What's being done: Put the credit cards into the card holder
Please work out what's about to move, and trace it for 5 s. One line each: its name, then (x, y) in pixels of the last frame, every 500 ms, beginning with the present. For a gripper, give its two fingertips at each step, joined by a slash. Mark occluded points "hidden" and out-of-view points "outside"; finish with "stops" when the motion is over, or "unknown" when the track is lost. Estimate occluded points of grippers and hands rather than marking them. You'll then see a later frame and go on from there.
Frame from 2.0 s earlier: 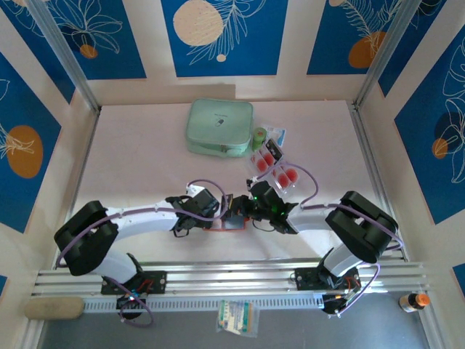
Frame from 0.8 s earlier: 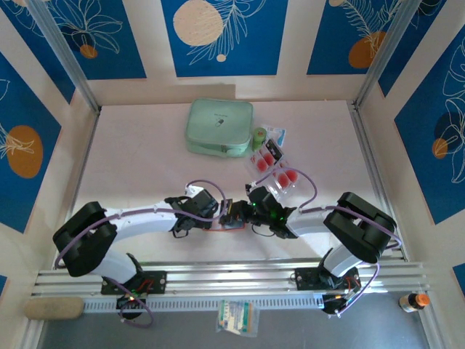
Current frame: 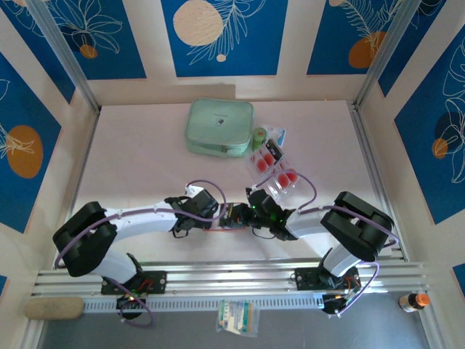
black credit card: (227, 215) (227, 215) (226, 216) (225, 216) (223, 216) (221, 216) (220, 216) (216, 216) (214, 216) (212, 217) (210, 217)
robot's left gripper: (179, 212)/(204, 216) (179, 212)/(204, 216) (179, 212)/(204, 216) (179, 212)/(204, 216) (178, 212)/(204, 216) (177, 209)/(203, 213) (169, 208)/(196, 210) (169, 213)/(195, 216) (169, 212)/(195, 215) (165, 211)/(192, 213) (166, 214)/(191, 216)
robot's right gripper: (232, 212)/(232, 212) (232, 213)/(232, 213) (232, 213)/(232, 213) (232, 215)/(232, 215) (229, 215)/(229, 215) (223, 211)/(232, 213) (227, 209)/(228, 209) (223, 214)/(223, 214) (218, 213)/(218, 213) (225, 216)/(225, 216) (223, 216)/(223, 216)

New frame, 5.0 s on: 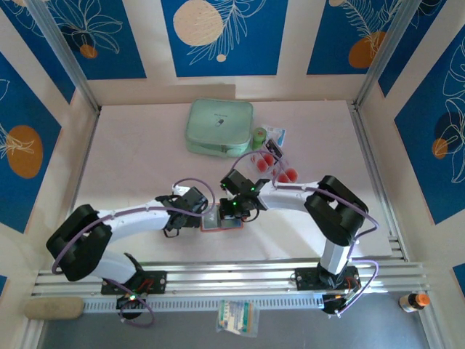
robot's left gripper: (166, 214)/(191, 216) (166, 214)/(192, 216) (165, 214)/(191, 216) (167, 203)/(194, 203) (182, 202)/(208, 202) (191, 207)/(217, 208) (191, 210)/(217, 210) stops
robot's right gripper: (223, 216)/(223, 216) (219, 215)/(219, 215) (217, 216)/(217, 216) (226, 198)/(227, 198) (237, 198)/(238, 198) (233, 198)/(233, 198) (232, 204)/(232, 204) (227, 206)/(227, 206) (228, 203)/(228, 203) (229, 205)/(229, 205) (224, 210)/(224, 210)

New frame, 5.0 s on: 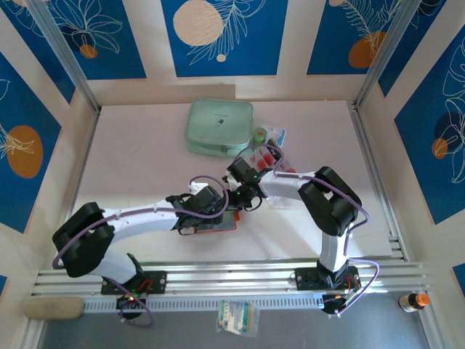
robot's left gripper: (190, 211)/(216, 212) (188, 214)/(212, 216) (189, 215)/(211, 216) (189, 215)/(211, 216) (187, 212)/(211, 213) (175, 204)/(202, 204) (168, 204)/(195, 203) (172, 210)/(199, 211) (173, 214)/(199, 215) stops
robot's right gripper: (224, 210)/(224, 210) (224, 208)/(224, 208) (226, 207)/(229, 208) (222, 209)/(227, 210) (219, 208)/(224, 209) (200, 199)/(210, 201) (189, 203)/(199, 205) (191, 197)/(201, 200) (217, 194)/(228, 196) (231, 214)/(240, 213) (243, 211)/(243, 211)

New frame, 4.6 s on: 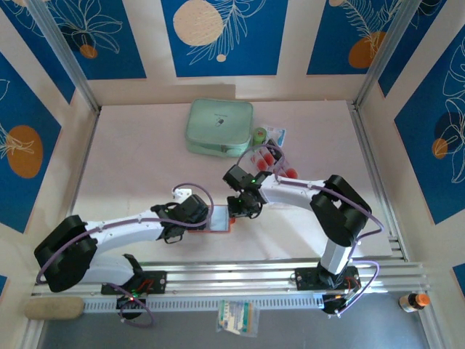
red and white credit card: (281, 178) hidden hidden (281, 178) (281, 178) (281, 178) (277, 175) (261, 174) (230, 207) (219, 208) (218, 209)
robot's right gripper: (235, 214)/(239, 213) (244, 211)/(244, 211) (248, 196)/(255, 195) (276, 166)/(286, 164) (281, 169)/(288, 168) (281, 172)/(284, 171) (280, 170)/(280, 170) (262, 167)/(262, 167) (234, 202)/(234, 202) (224, 202)/(224, 202) (224, 204)/(224, 204)

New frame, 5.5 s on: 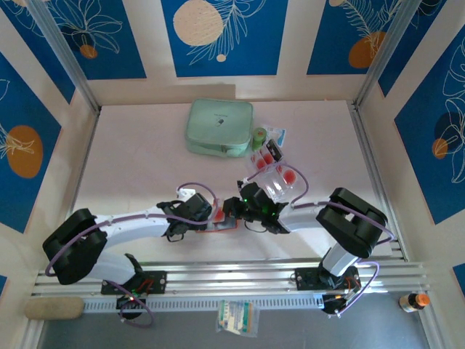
red and white credit card: (217, 211) (217, 213) (216, 216) (216, 218) (214, 219) (213, 219) (212, 219) (211, 219) (206, 219) stops
robot's left gripper: (173, 215)/(199, 217) (173, 216)/(199, 217) (173, 216)/(199, 217) (173, 216)/(199, 217) (173, 216)/(199, 217) (171, 214)/(197, 216) (160, 214)/(186, 211) (160, 220)/(186, 218) (160, 220)/(186, 217) (159, 217)/(186, 213) (159, 222)/(186, 219)
robot's right gripper: (224, 205)/(224, 205) (223, 206)/(223, 206) (224, 211)/(224, 211) (224, 213)/(224, 213) (223, 214)/(223, 214) (215, 213)/(221, 214) (219, 207)/(223, 207) (219, 216)/(219, 216) (209, 217)/(209, 217) (211, 214)/(211, 214) (213, 218)/(213, 218)

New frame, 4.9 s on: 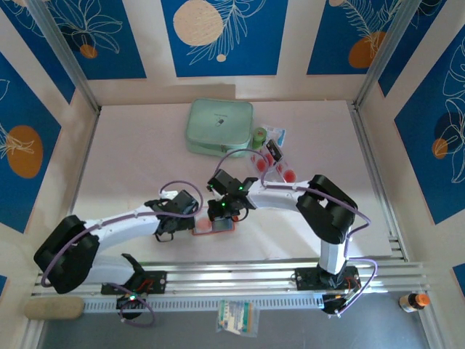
robot's left gripper: (159, 222)/(185, 219) (160, 222)/(186, 219) (160, 219)/(186, 216) (158, 215)/(185, 211) (159, 215)/(185, 210) (163, 212)/(189, 208) (167, 211)/(193, 208) (171, 211)/(196, 208) (175, 210)/(200, 208) (181, 210)/(205, 207) (186, 214)/(211, 213)
robot's right gripper: (213, 217)/(213, 217) (211, 220)/(211, 220) (210, 219)/(210, 219) (211, 212)/(211, 212) (211, 215)/(211, 215) (215, 211)/(215, 211) (223, 215)/(223, 215) (234, 210)/(234, 210) (246, 214)/(246, 214) (240, 204)/(240, 204) (231, 207)/(231, 207)

